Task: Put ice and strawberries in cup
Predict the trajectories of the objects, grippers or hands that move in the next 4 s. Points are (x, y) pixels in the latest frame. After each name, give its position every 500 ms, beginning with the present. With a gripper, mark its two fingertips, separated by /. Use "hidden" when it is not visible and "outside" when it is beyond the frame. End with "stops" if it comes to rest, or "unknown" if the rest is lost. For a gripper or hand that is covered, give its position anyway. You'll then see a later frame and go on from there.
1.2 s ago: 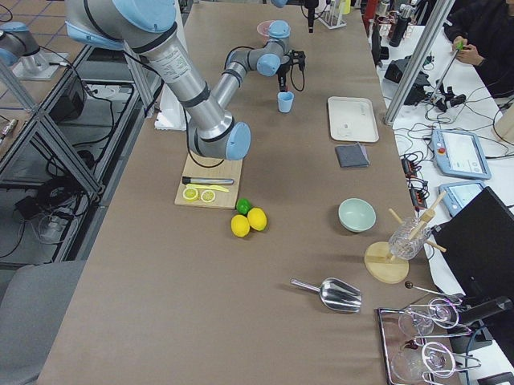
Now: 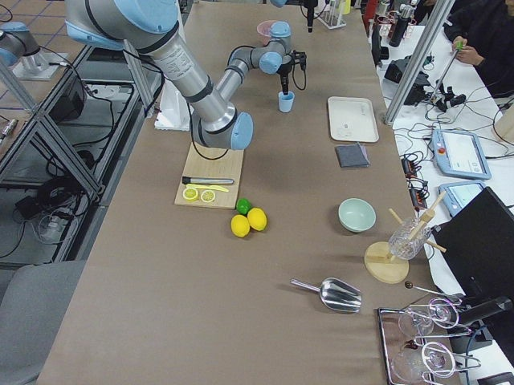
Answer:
robot's left gripper: (308, 26)/(308, 34) (312, 9)/(311, 18) outside outside outside outside outside outside outside
robot's right gripper: (285, 86)/(286, 95) (298, 95)/(300, 110) (310, 154)/(317, 174) (297, 214)/(308, 240) (285, 235)/(295, 264) (276, 244)/(285, 273) (269, 248)/(277, 277) (267, 249)/(275, 279) (265, 250)/(272, 280)

